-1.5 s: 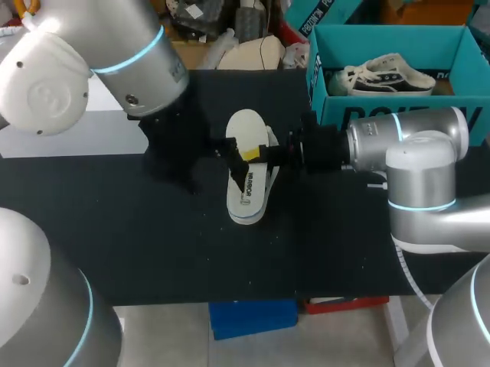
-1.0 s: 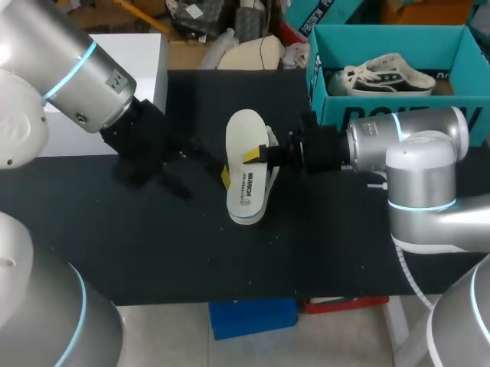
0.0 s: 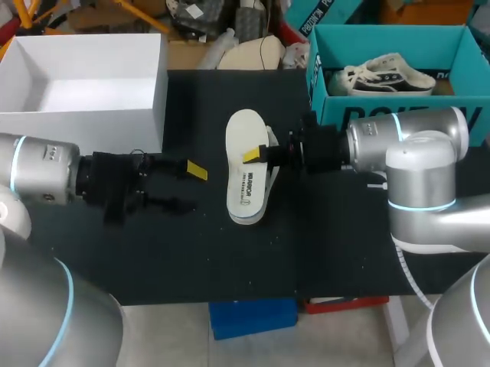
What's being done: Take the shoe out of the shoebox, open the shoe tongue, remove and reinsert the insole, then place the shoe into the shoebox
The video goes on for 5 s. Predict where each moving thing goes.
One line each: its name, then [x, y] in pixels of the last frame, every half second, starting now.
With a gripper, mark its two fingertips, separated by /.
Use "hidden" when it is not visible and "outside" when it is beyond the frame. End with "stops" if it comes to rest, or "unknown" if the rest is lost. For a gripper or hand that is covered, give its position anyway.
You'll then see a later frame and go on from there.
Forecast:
white insole with blue edge: [247, 163] [247, 163] [247, 163] [247, 163] [247, 162] [247, 162] [246, 168] [223, 192] [220, 193] [222, 210] [225, 215]
robot's left gripper: [206, 178]/[198, 205] [202, 181]/[206, 205] [212, 172]/[216, 192] [238, 177]/[239, 185] [247, 171]/[248, 177] [250, 172]/[250, 174] [247, 178]/[247, 180] [223, 202]/[222, 204] [221, 203]/[220, 205] [221, 221]/[220, 223] [219, 229]/[217, 231]
robot's right gripper: [241, 160]/[242, 161] [241, 160]/[242, 161] [241, 160]/[242, 161] [241, 160]/[242, 161] [241, 160]/[242, 161] [242, 159]/[242, 161] [246, 157]/[250, 165] [256, 164]/[277, 184] [258, 166]/[281, 185] [280, 188]/[306, 202] [296, 197]/[322, 208]

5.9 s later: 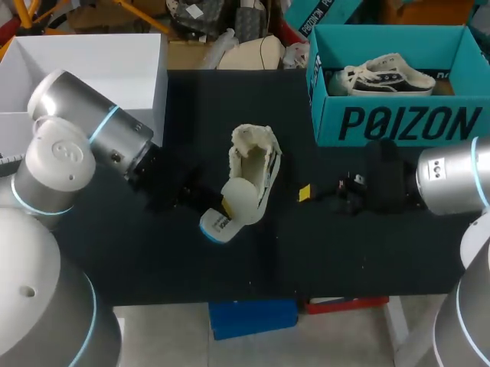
white insole with blue edge: [230, 208] [243, 192] [249, 181] [250, 180] [250, 181] [250, 179] [252, 173] stops
robot's left gripper: [231, 217]/[229, 219] [243, 202]/[241, 204] [252, 187]/[250, 189] [264, 177]/[246, 190] [249, 195]/[230, 206] [236, 203]/[234, 204] [241, 191]/[240, 192] [244, 195]/[243, 196] [254, 188]/[238, 194] [243, 186]/[233, 187] [241, 193]/[241, 193]

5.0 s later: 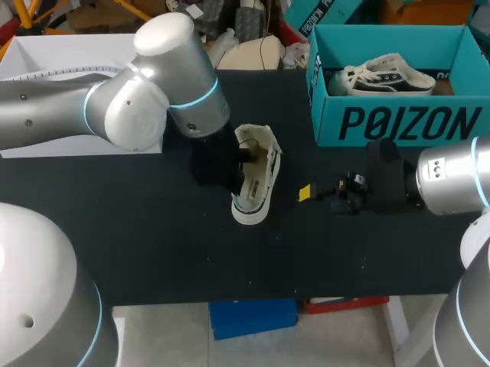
robot's left gripper: [241, 193]/[241, 193] [246, 205]/[246, 205] [249, 202]/[249, 202] [233, 137]/[233, 137] [241, 106]/[241, 106] [255, 127]/[255, 127] [259, 155]/[259, 155] [270, 127]/[270, 127] [244, 140]/[244, 140] [250, 162]/[250, 162] [237, 141]/[237, 141]

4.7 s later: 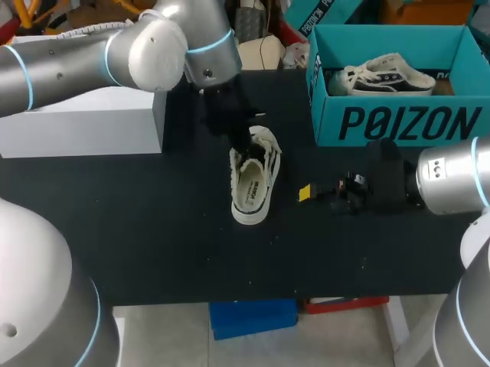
white and black canvas shoe: [254, 174] [254, 174] [254, 174] [254, 174] [254, 174] [253, 157] [251, 128] [192, 88] [108, 74] [68, 71] [59, 70]
white insole with blue edge: [253, 175] [253, 175] [253, 175] [253, 175] [253, 175] [253, 159] [253, 131] [195, 92] hidden hidden hidden
robot's left gripper: [248, 154]/[248, 154] [234, 142]/[228, 142] [244, 160]/[220, 158] [240, 168]/[226, 168] [242, 179]/[232, 179] [242, 173]/[241, 173] [238, 130]/[236, 130] [182, 91]/[181, 92] [85, 73]/[84, 75] [64, 84]/[64, 85] [56, 85]/[56, 87]

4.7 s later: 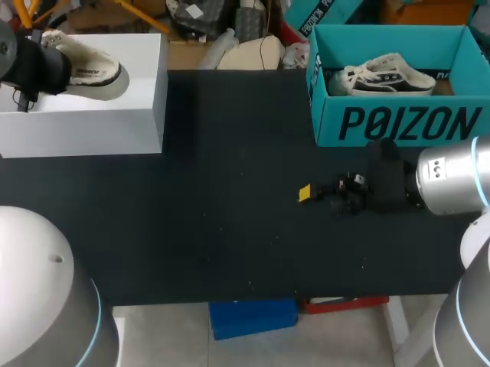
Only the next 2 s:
white and black canvas shoe: [65, 71] [55, 69] [67, 78] [75, 93] [79, 99]
robot's left gripper: [64, 84]/[64, 86] [54, 80]/[54, 82] [71, 88]/[71, 90] [78, 105]/[78, 106] [83, 111]/[83, 112]

